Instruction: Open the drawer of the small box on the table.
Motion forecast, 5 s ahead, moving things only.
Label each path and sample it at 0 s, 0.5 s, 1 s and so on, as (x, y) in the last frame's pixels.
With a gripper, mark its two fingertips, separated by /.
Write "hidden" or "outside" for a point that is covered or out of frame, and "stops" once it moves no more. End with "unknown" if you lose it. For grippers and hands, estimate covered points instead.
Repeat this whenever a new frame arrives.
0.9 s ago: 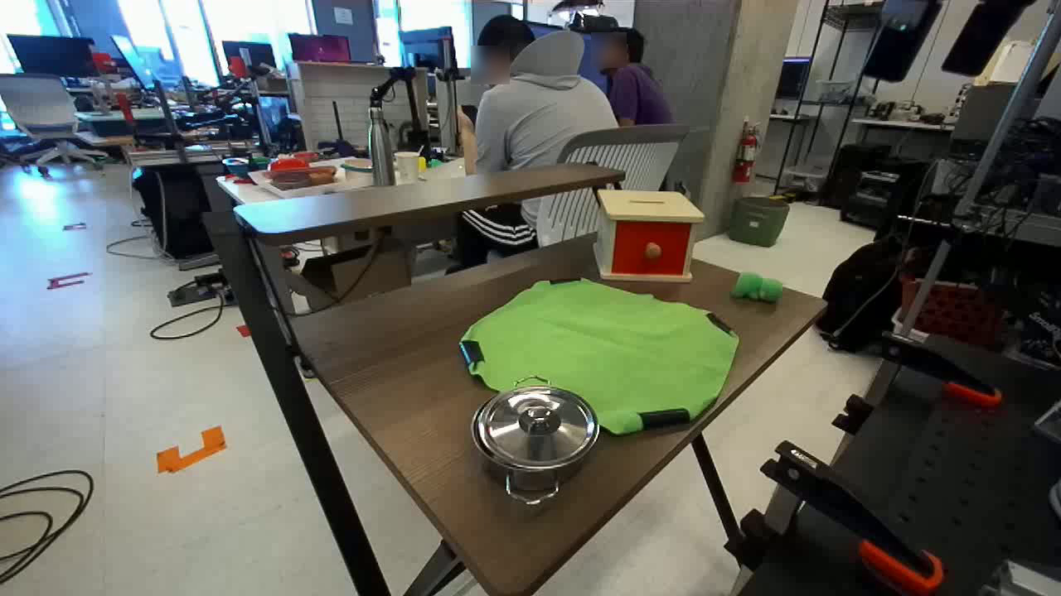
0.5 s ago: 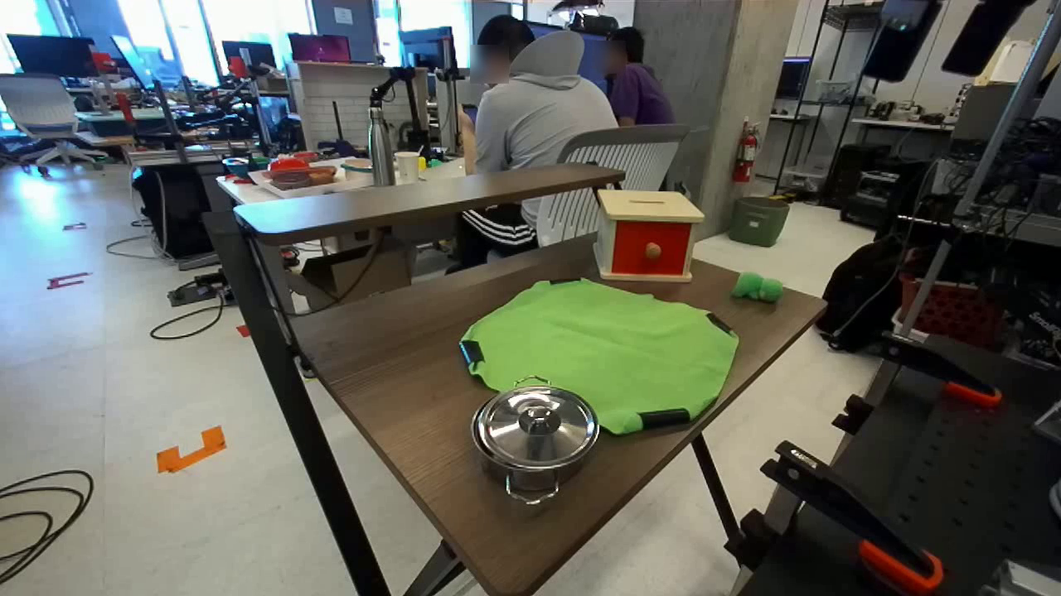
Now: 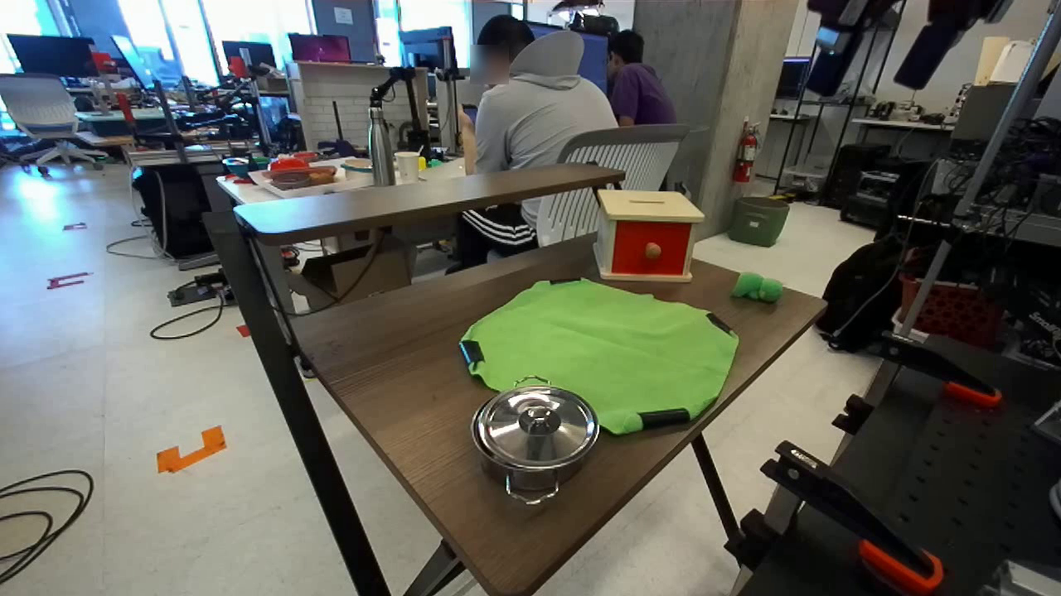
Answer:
gripper: (907, 82)/(825, 90) (824, 148)/(749, 158) (762, 195)/(694, 198) (711, 233)/(649, 219) (703, 247)/(643, 232) (705, 253)/(648, 241) (698, 263)/(641, 254) (691, 258)/(638, 250) (668, 256)/(645, 253) stops

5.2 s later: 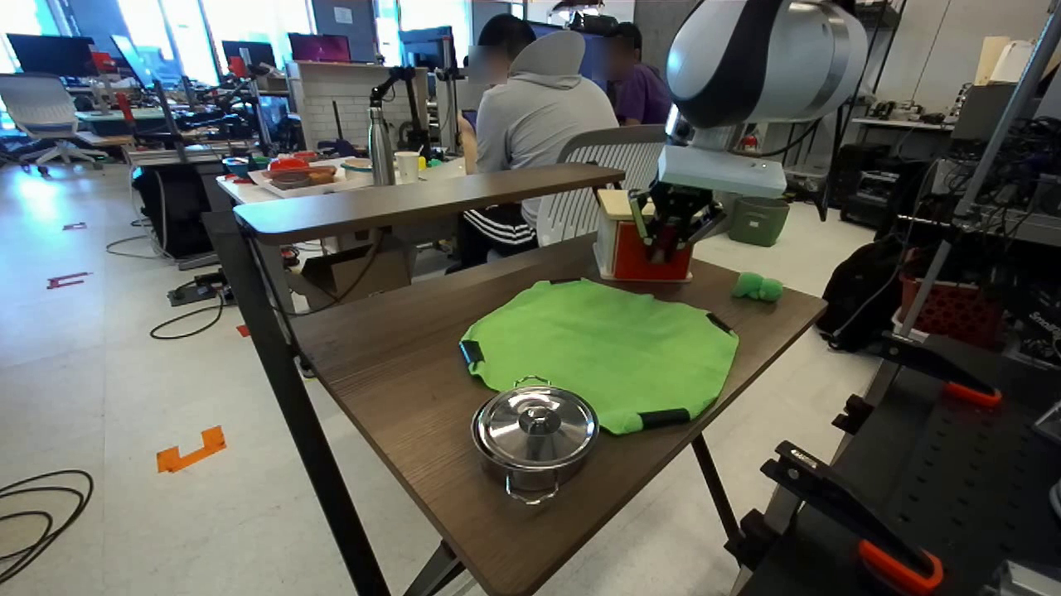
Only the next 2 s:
gripper: (666, 261)/(650, 259) (674, 273)/(658, 272) (683, 285)/(661, 283) (715, 299)/(659, 297) (741, 270)/(678, 269)

